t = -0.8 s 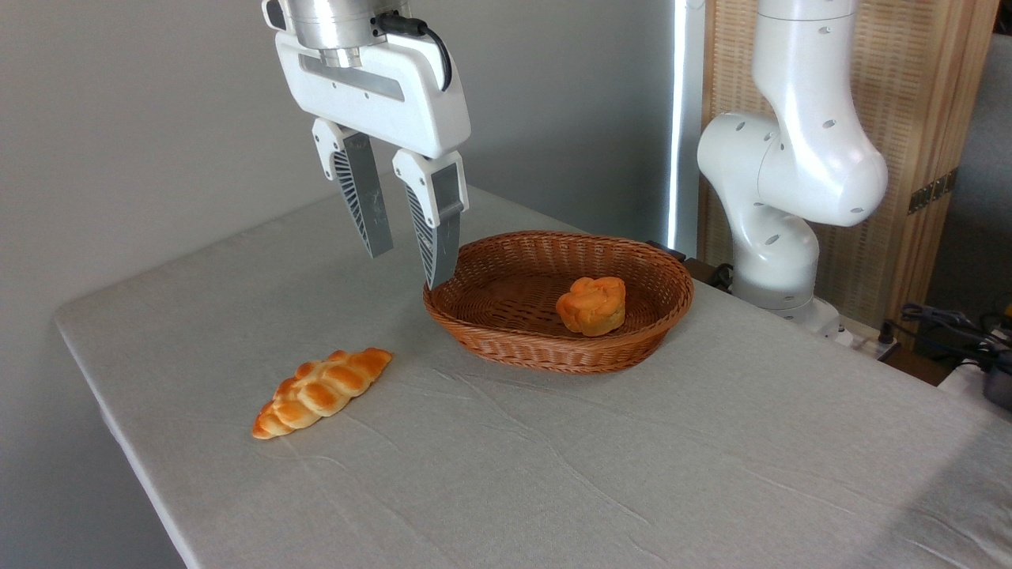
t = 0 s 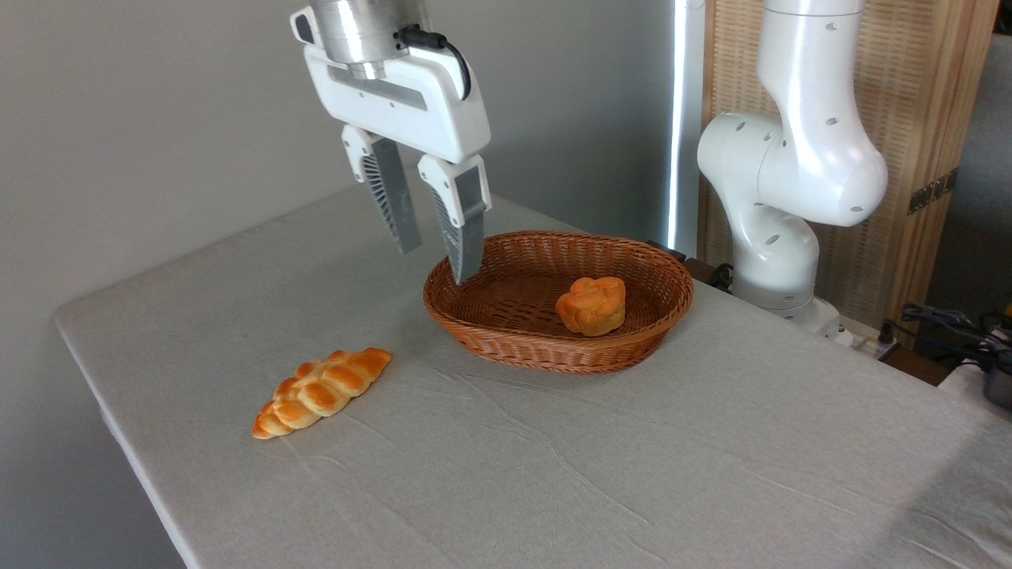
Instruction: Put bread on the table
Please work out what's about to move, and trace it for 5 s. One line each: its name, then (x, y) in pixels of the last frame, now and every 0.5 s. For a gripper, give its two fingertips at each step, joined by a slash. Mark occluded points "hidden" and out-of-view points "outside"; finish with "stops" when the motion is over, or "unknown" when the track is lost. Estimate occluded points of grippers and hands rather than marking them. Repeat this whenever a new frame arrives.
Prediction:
round orange bread bun: (591, 305) (591, 305) (591, 305) (589, 307) (588, 307) (589, 305) (592, 305) (593, 305) (594, 305) (581, 295) (548, 268)
robot gripper: (411, 250)/(468, 280) (520, 256)/(574, 280) (580, 284)/(629, 305) (579, 291)/(625, 312) (576, 294)/(620, 315) (564, 287)/(610, 309) (555, 282)/(600, 304) (561, 287)/(602, 308) (568, 292)/(604, 312) (560, 284)/(590, 302) (528, 254)/(550, 270)

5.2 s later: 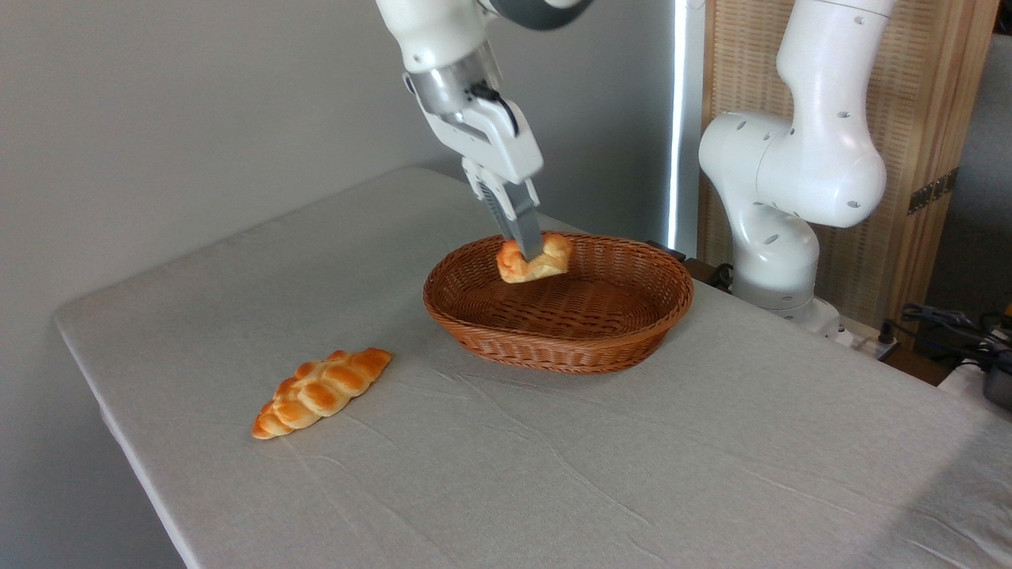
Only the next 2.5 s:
round orange bread bun: (534, 258) (489, 320) (443, 382) (397, 444) stops
robot gripper: (516, 242)/(534, 258) (463, 283)/(486, 307) (411, 325)/(437, 357) (359, 367)/(389, 406) (367, 279)/(410, 311) (374, 252)/(429, 282)

